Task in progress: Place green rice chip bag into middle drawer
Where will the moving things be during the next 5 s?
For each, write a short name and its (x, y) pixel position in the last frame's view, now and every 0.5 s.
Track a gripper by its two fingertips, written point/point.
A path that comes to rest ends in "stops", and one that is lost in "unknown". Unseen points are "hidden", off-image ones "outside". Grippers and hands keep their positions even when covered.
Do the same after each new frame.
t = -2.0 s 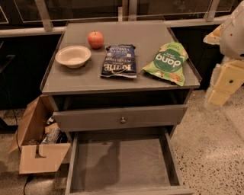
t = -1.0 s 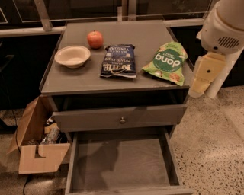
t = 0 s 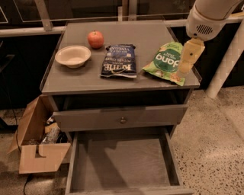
robot gripper: (181, 75)/(189, 32) (174, 76)/(183, 34) (174, 74)/(181, 36) (171, 73)/(177, 38) (167, 74)/(172, 41) (164, 76)/(169, 45) (164, 80)/(168, 50) stops

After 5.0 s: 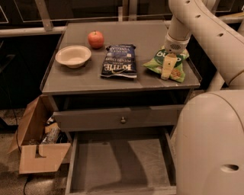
green rice chip bag: (169, 62) (167, 56) (164, 51) (170, 51) (179, 51) (186, 53) (199, 61) (201, 68) (202, 85) (198, 95) (193, 115)
robot gripper: (164, 78)/(168, 51) (164, 66)/(166, 54) (163, 57)/(164, 51) (169, 56)/(169, 50) (179, 55)/(178, 48) (187, 57)/(185, 50) (201, 65)/(197, 57) (202, 72)/(199, 64) (203, 89)/(200, 80) (199, 99)/(196, 90) (193, 118)/(191, 109)

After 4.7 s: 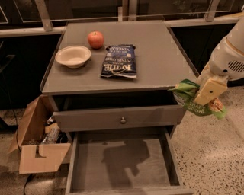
green rice chip bag: (197, 99) (190, 123) (183, 138) (175, 149) (170, 153) (166, 154) (162, 155) (159, 158) (153, 163) (149, 166) (144, 165)
robot gripper: (198, 103)/(195, 93) (191, 126)/(189, 117) (183, 141)/(182, 133) (175, 152)/(174, 145) (170, 156)/(169, 149) (165, 157)/(165, 150) (160, 157)/(161, 152) (157, 160)/(157, 154) (151, 164)/(151, 159) (146, 166)/(147, 161) (141, 165)/(143, 160)

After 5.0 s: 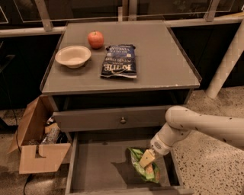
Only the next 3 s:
green rice chip bag: (144, 165) (143, 163) (143, 165) (145, 167) (144, 168) (141, 170) (137, 174)
robot gripper: (141, 165)/(143, 160) (139, 163)/(141, 158) (140, 164)/(141, 159) (141, 166)/(143, 162) (141, 167)/(143, 162) (137, 168)/(147, 166) (132, 168)/(151, 168)

